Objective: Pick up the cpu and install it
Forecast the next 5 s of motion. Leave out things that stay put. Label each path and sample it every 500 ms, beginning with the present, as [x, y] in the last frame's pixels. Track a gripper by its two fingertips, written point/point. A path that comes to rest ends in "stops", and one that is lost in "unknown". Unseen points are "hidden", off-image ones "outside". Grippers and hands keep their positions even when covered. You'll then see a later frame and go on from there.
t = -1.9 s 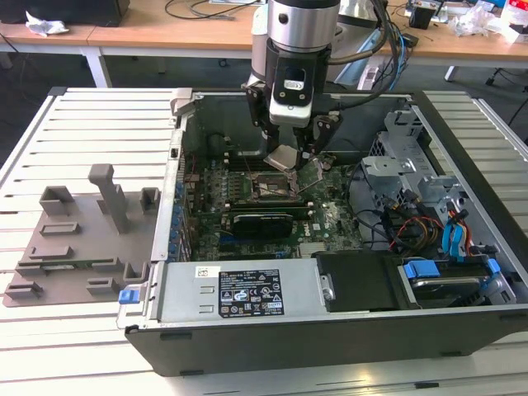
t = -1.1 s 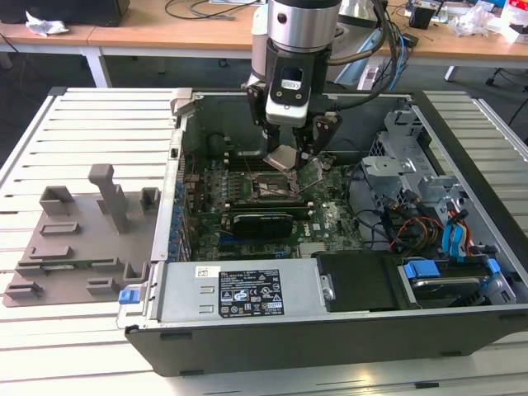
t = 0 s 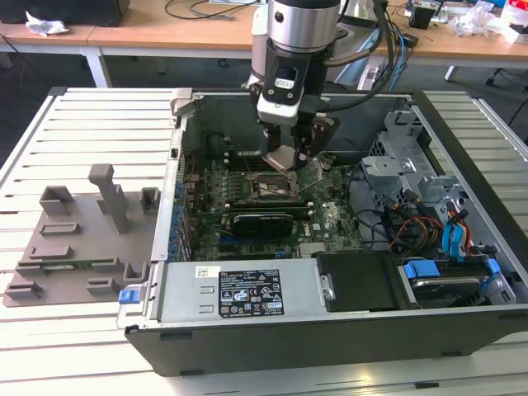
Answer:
gripper: [297, 168]/[275, 153] [296, 168]/[276, 153] [295, 169]/[276, 152] [294, 169]/[277, 152] [293, 169]/[277, 152] [292, 170]/[278, 152] [291, 170]/[278, 151] [289, 170]/[279, 151] stops

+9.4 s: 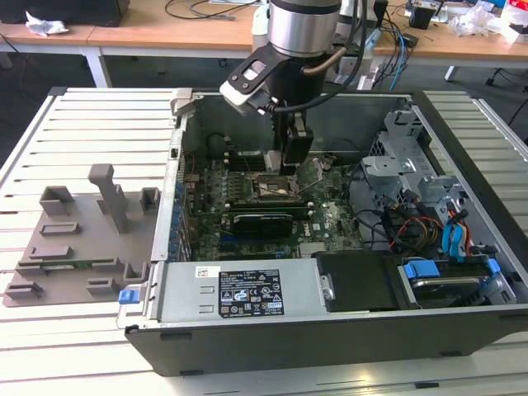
square silver CPU: [281, 161] [281, 164] [280, 167] [280, 170] [280, 173] [279, 175] stops
gripper: [286, 173]/[280, 153] [286, 176]/[280, 157] [285, 178]/[279, 159] [285, 180]/[279, 160] [284, 186]/[278, 166] [283, 188]/[278, 169] [283, 190]/[277, 170] [282, 193]/[277, 174] [280, 188]/[276, 170] stops

